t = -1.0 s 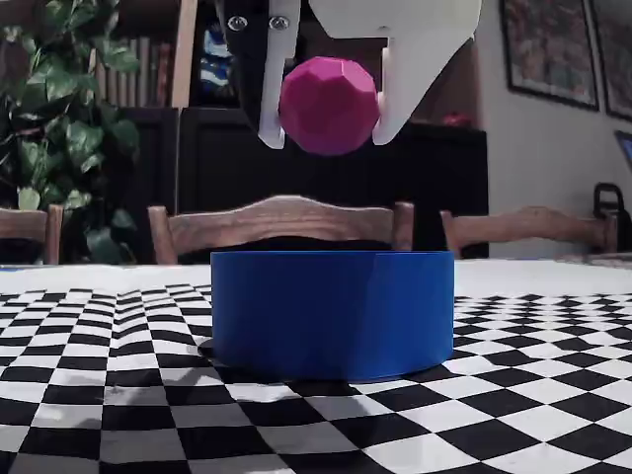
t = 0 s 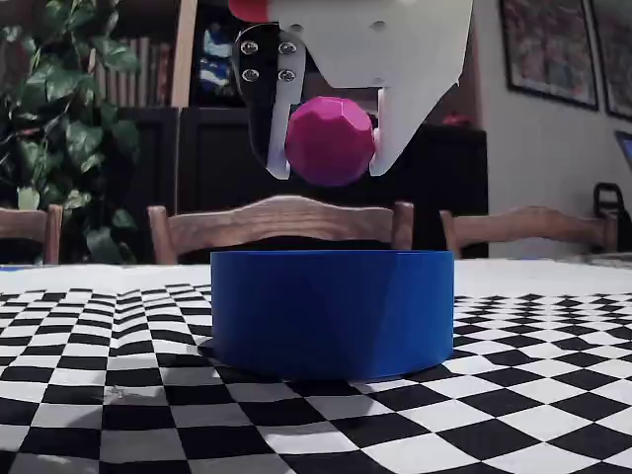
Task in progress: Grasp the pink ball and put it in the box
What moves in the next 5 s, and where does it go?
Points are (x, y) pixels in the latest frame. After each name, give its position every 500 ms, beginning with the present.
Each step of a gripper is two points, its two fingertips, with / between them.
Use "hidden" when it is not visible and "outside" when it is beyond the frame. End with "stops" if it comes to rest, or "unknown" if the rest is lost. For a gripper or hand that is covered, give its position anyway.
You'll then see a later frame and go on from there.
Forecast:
pink ball: (330, 141) (331, 161) (331, 171) (331, 175) (331, 179) hidden hidden hidden hidden hidden hidden
robot gripper: (282, 177)/(375, 173) (285, 194)/(373, 190) (286, 203)/(372, 200) (286, 207)/(372, 203) (286, 210)/(372, 206) outside outside outside outside (362, 118)/(362, 127) (367, 198)/(367, 211)

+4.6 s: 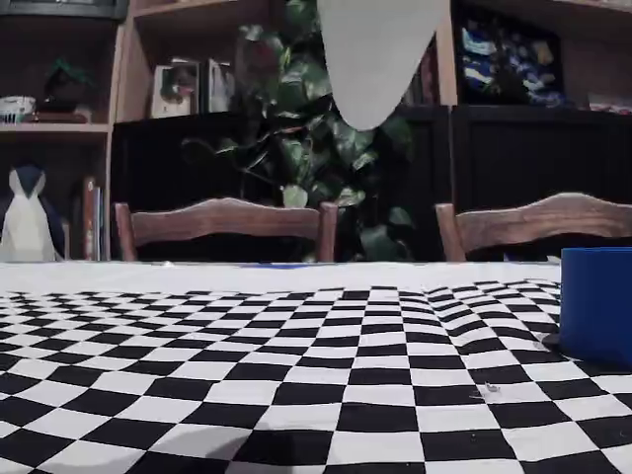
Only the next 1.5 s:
robot gripper: (362, 118)/(362, 127) (368, 217)/(368, 232) (374, 316)/(374, 336) (375, 311)/(375, 330)

